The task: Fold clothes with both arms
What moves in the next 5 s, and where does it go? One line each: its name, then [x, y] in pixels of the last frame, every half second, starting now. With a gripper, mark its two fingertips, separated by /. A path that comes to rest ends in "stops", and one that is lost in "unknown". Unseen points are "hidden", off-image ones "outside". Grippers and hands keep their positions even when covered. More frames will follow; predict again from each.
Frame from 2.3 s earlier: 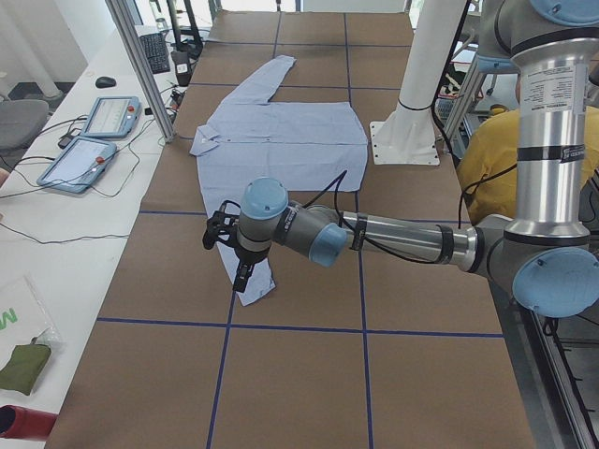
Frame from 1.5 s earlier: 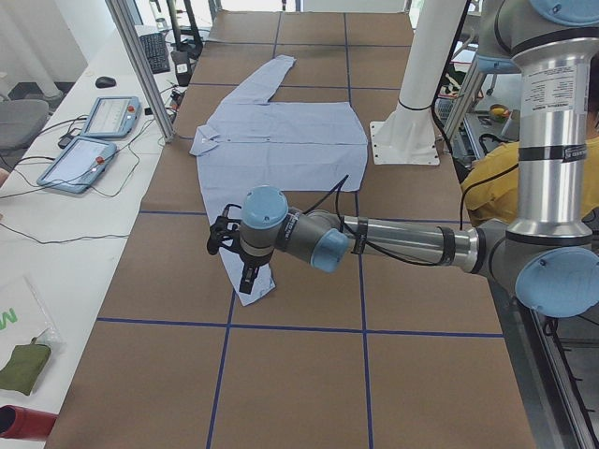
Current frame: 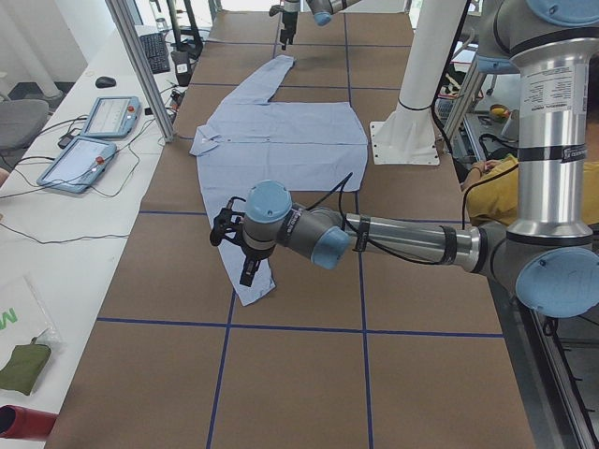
robot's right gripper: [285, 52]/[291, 47] [288, 57]/[295, 52] [290, 60]/[297, 56] [292, 61]/[294, 59] [288, 58]/[288, 58] [273, 76]/[273, 76] [259, 101]/[259, 101] [251, 119]/[251, 119] [253, 128]/[253, 128] [256, 135]/[256, 135] [259, 138]/[259, 138]

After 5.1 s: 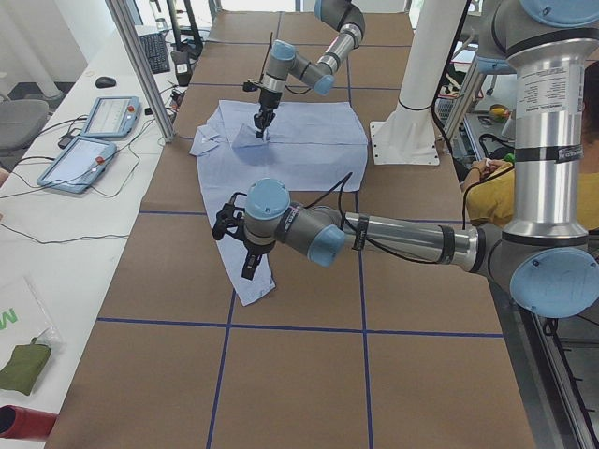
robot's left gripper: [251, 271]/[262, 242] [251, 257]/[260, 230] [246, 265]/[250, 239] [260, 280]/[261, 256] [268, 293]/[267, 271] [269, 293]/[268, 275] [269, 293]/[268, 274] [268, 292]/[268, 277] [266, 283]/[266, 280] [251, 233]/[252, 232] [246, 147]/[246, 146]
robot's right gripper: [259, 138]/[260, 138] [257, 139]/[266, 136] [258, 121]/[270, 120] [261, 94]/[273, 95] [261, 89]/[273, 90] [260, 88]/[273, 90] [261, 90]/[273, 91] [262, 91]/[274, 92] [263, 91]/[275, 92] [260, 87]/[273, 89] [257, 63]/[269, 64]

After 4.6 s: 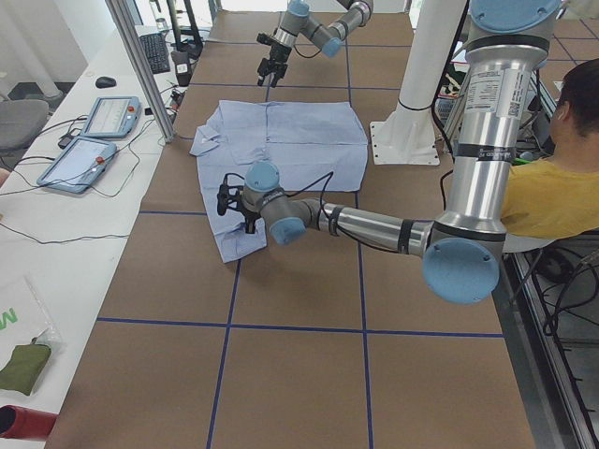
light blue shirt: [271, 160] [276, 152] [278, 148] stops
robot's left gripper: [244, 206]/[244, 206] [250, 130]/[250, 130] [265, 102]/[265, 101] [274, 101]/[274, 100] [279, 105]/[276, 91] [287, 118]/[284, 98] [281, 134]/[279, 114] [279, 138]/[277, 118] stops
robot's right gripper: [258, 82]/[271, 84] [258, 55]/[269, 55] [261, 41]/[270, 40] [262, 41]/[271, 40] [266, 49]/[276, 47] [295, 80]/[304, 79] [332, 99]/[341, 95] [343, 105]/[352, 100] [344, 105]/[351, 101] [345, 105]/[350, 102] [346, 103]/[347, 103]

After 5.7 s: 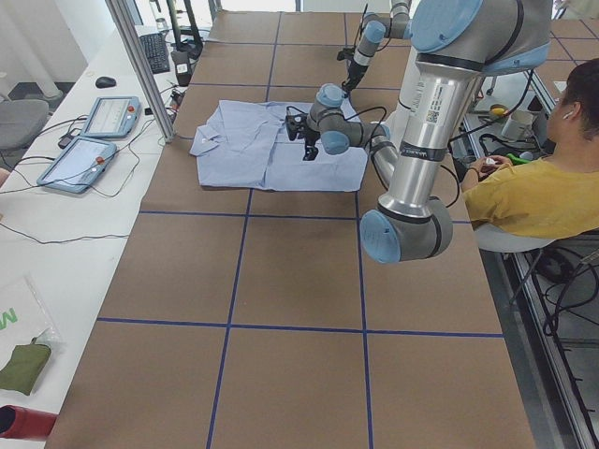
light blue shirt: [280, 146] [280, 146] [280, 146] [280, 146] [280, 146] [280, 146] [280, 144] [281, 141] [274, 140] [261, 142] [252, 143]
robot's left gripper: [302, 158]/[298, 138] [333, 180]/[326, 164] [347, 188]/[339, 173] [353, 192]/[345, 178] [356, 195]/[349, 183] [357, 193]/[353, 185] [356, 184]/[356, 184] [361, 170]/[361, 170] [341, 147]/[341, 147] [292, 139]/[292, 139] [259, 141]/[259, 141]
robot's right gripper: [345, 97]/[345, 97] [344, 96]/[344, 96] [344, 96]/[344, 96] [344, 97]/[344, 97] [344, 97]/[344, 97] [344, 97]/[344, 97] [344, 97]/[344, 97] [345, 90]/[345, 90] [336, 77]/[336, 77] [297, 71]/[297, 71] [270, 65]/[270, 65]

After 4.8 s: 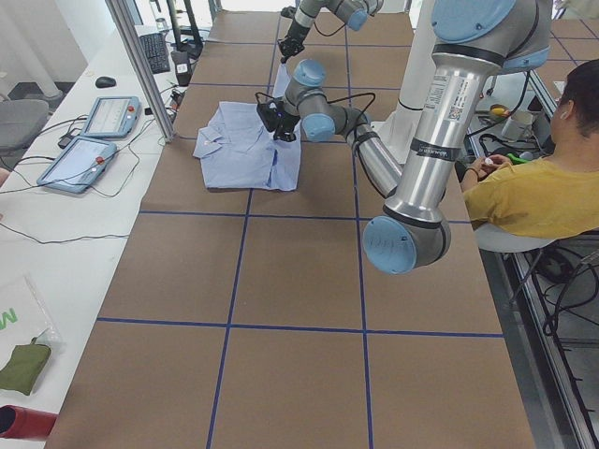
robot's left gripper: [272, 139]/[272, 138] [245, 152]/[245, 151] [222, 171]/[222, 171] [206, 182]/[206, 182] [203, 193]/[201, 177] [204, 188]/[202, 166] [206, 187]/[205, 164] [206, 186]/[204, 164] [206, 189]/[205, 167] [206, 188]/[204, 166] [207, 178]/[206, 156]
robot's right gripper: [280, 62]/[280, 62] [258, 76]/[258, 76] [239, 91]/[239, 91] [230, 98]/[231, 98] [222, 93]/[232, 93] [238, 89]/[249, 90] [272, 96]/[283, 97] [279, 100]/[289, 100] [280, 102]/[287, 102] [284, 100]/[284, 100] [312, 86]/[313, 86]

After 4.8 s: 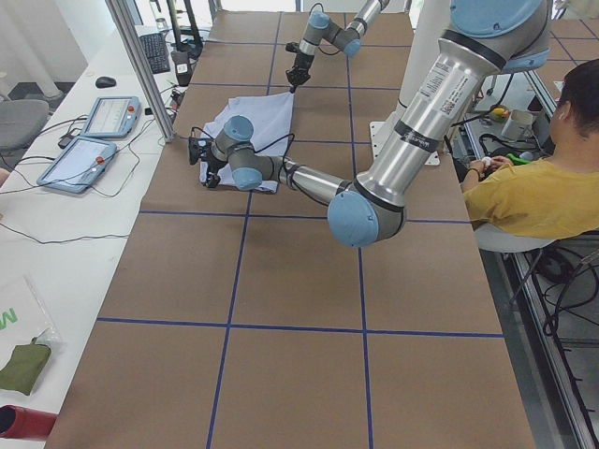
light blue shirt: [247, 143] [273, 135] [298, 126] [321, 119] [321, 119] [321, 119] [317, 121] [313, 123] [308, 127] [297, 134] [291, 138]
robot's left gripper: [206, 184]/[204, 161] [215, 172]/[214, 149] [246, 163]/[243, 140] [289, 163]/[282, 141] [307, 168]/[300, 150] [309, 168]/[303, 152] [308, 165]/[304, 155] [304, 158]/[304, 158] [267, 164]/[267, 164] [224, 166]/[223, 160] [223, 164]/[221, 147]
robot's right gripper: [294, 92]/[294, 92] [343, 81]/[344, 81] [374, 75]/[378, 72] [330, 72]/[344, 68] [291, 75]/[307, 73] [289, 76]/[304, 74] [289, 78]/[304, 76] [288, 79]/[304, 77] [288, 79]/[303, 77] [286, 79]/[300, 79] [292, 90]/[306, 91]

